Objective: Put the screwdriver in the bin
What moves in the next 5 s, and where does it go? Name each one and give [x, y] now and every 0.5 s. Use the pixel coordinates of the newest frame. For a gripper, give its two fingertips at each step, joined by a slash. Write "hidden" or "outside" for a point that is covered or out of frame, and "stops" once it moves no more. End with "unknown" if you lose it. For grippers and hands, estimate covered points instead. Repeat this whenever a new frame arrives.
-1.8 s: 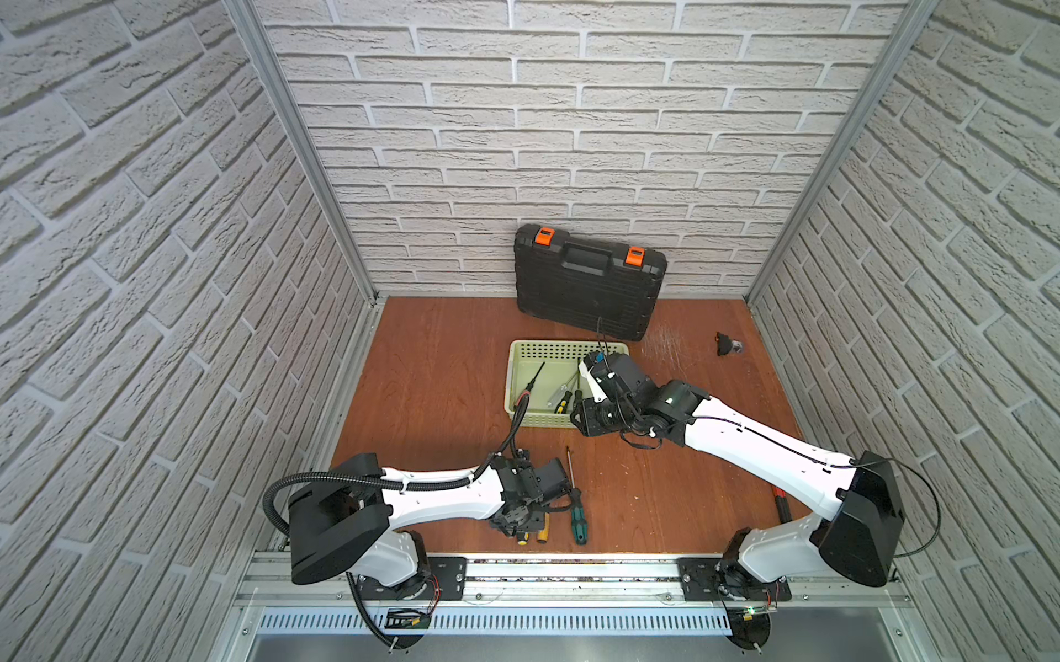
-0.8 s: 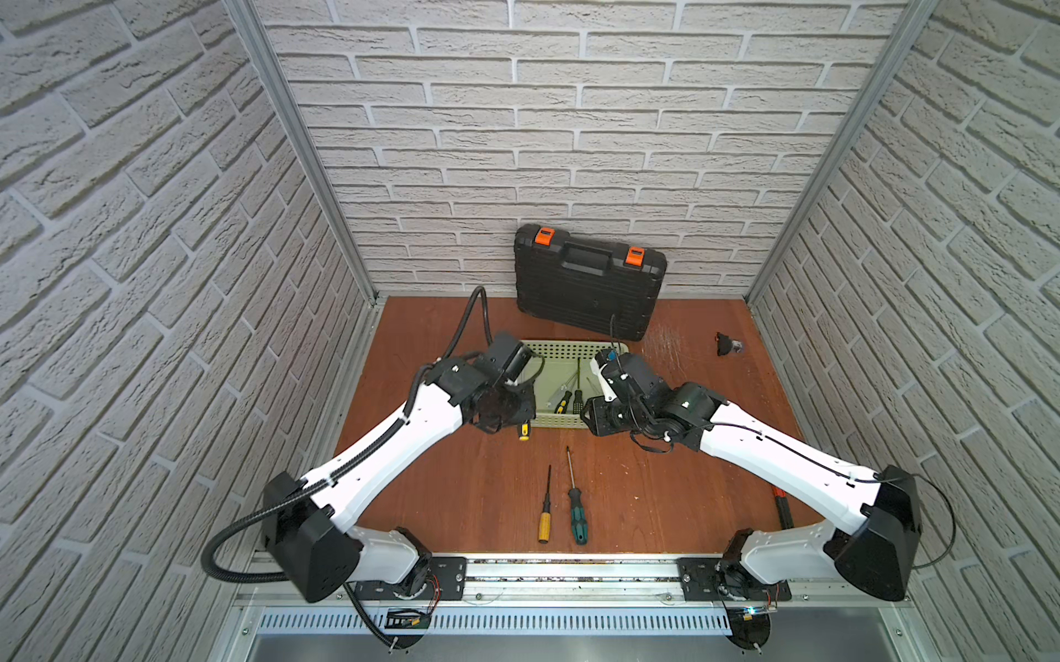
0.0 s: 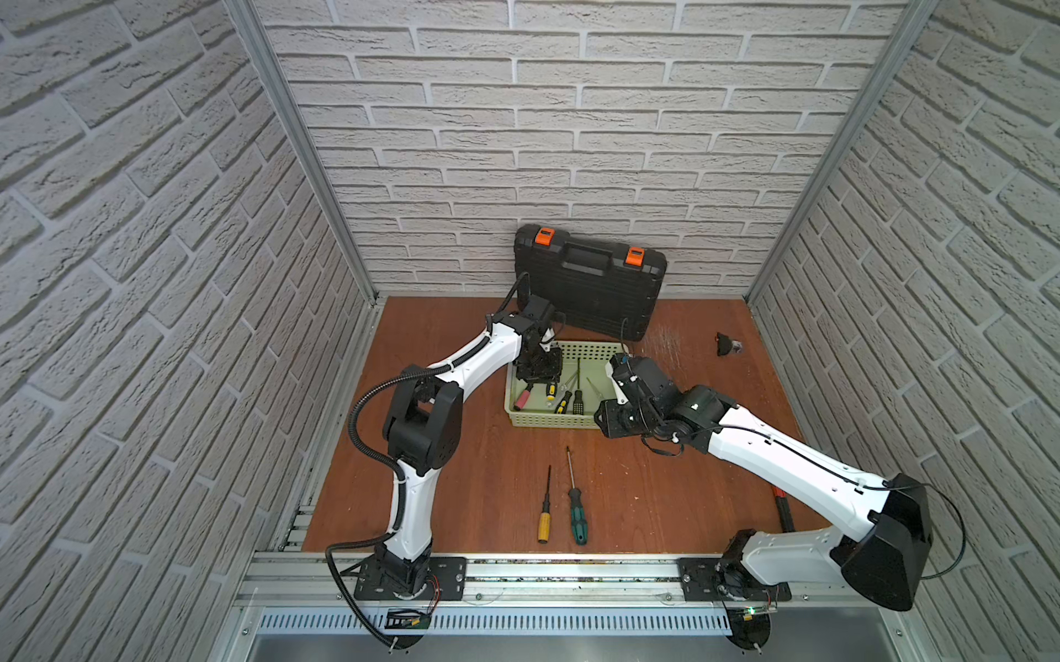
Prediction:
green-handled screwdriver: [575, 496] [575, 496] [575, 496] [575, 496] [575, 496] [575, 496] [577, 496] [580, 474] [556, 371] [556, 377] [558, 381]
robot's left gripper: [553, 381]/[560, 380] [552, 391]/[559, 390] [548, 391]/[563, 391] [538, 365]/[555, 365] [491, 416]/[513, 415] [483, 430]/[505, 427] [481, 428]/[504, 425] [478, 428]/[500, 424] [474, 425]/[496, 421] [466, 427]/[489, 422] [462, 433]/[484, 427]
robot's right gripper: [596, 418]/[611, 416] [593, 417]/[607, 415] [592, 418]/[606, 416] [586, 439]/[602, 435] [573, 503]/[594, 493] [566, 519]/[588, 510] [567, 519]/[577, 515] [580, 499]/[591, 495] [556, 380]/[565, 381] stops

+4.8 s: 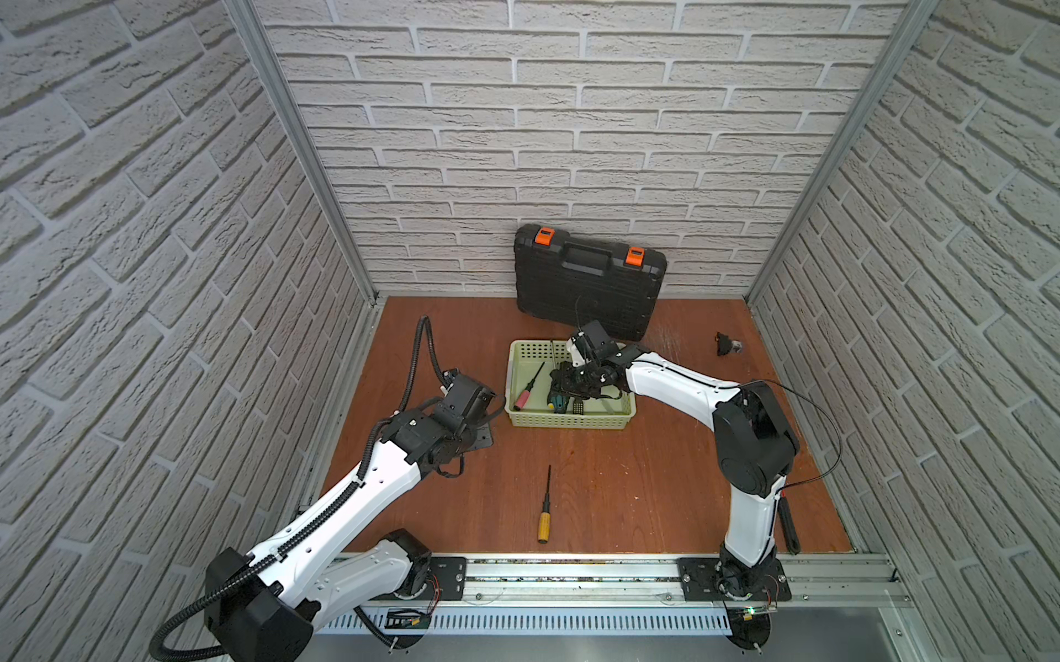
robot's left gripper: [463, 432]/[485, 426] [462, 433]/[484, 427] [463, 433]/[485, 427] [462, 432]/[485, 426] [462, 434]/[485, 428] [463, 435]/[486, 429] [473, 442]/[498, 437] [518, 478]/[543, 481] [538, 508]/[563, 512] [537, 521]/[561, 524] [537, 523]/[548, 524]
robot's right gripper: [554, 387]/[562, 389] [555, 384]/[564, 387] [558, 381]/[566, 383] [558, 381]/[567, 382] [555, 381]/[564, 382] [550, 380]/[564, 381] [550, 365]/[566, 365] [582, 381]/[600, 379] [593, 395]/[611, 393] stops

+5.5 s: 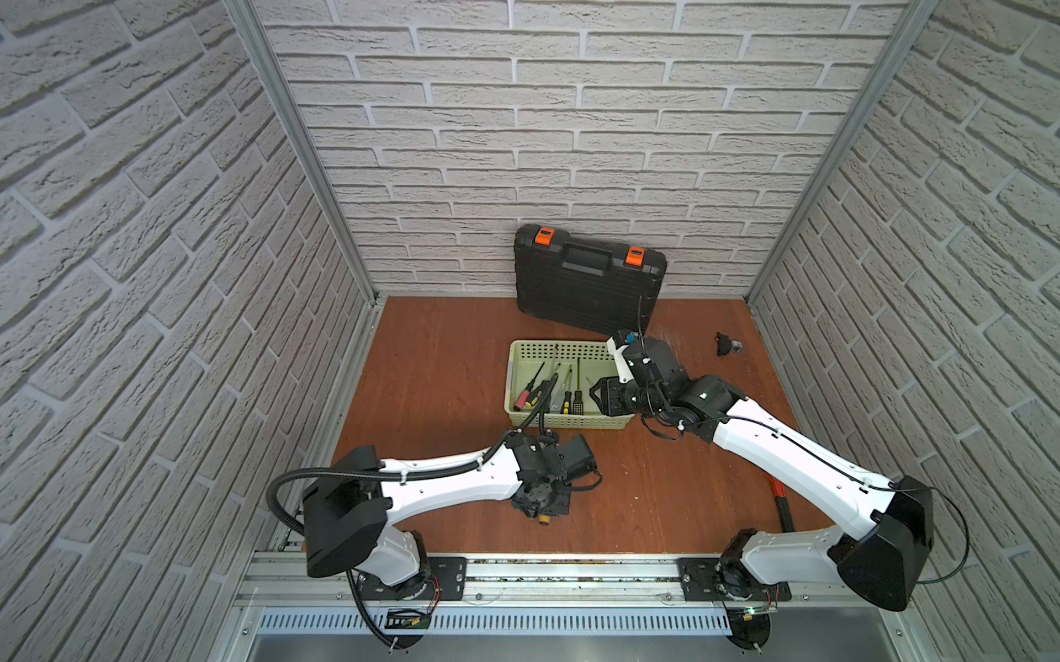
amber-handled screwdriver: [548, 488] [560, 380] [557, 378] [561, 384] stops
robot's left gripper: [543, 503]/[553, 504] [553, 396]/[562, 396] [551, 395]/[560, 396] [551, 395]/[561, 394] [546, 393]/[561, 392] [468, 386]/[509, 380] [407, 414]/[450, 408] [397, 405]/[438, 401] [401, 395]/[440, 393] [401, 389]/[440, 387] unknown
robot's right gripper: [591, 392]/[608, 390] [590, 388]/[607, 386] [590, 384]/[607, 382] [590, 393]/[607, 391] [592, 398]/[608, 396] [611, 393]/[652, 383] [658, 386]/[701, 373] [667, 389]/[706, 384] [658, 393]/[696, 389] [658, 387]/[695, 383] unknown

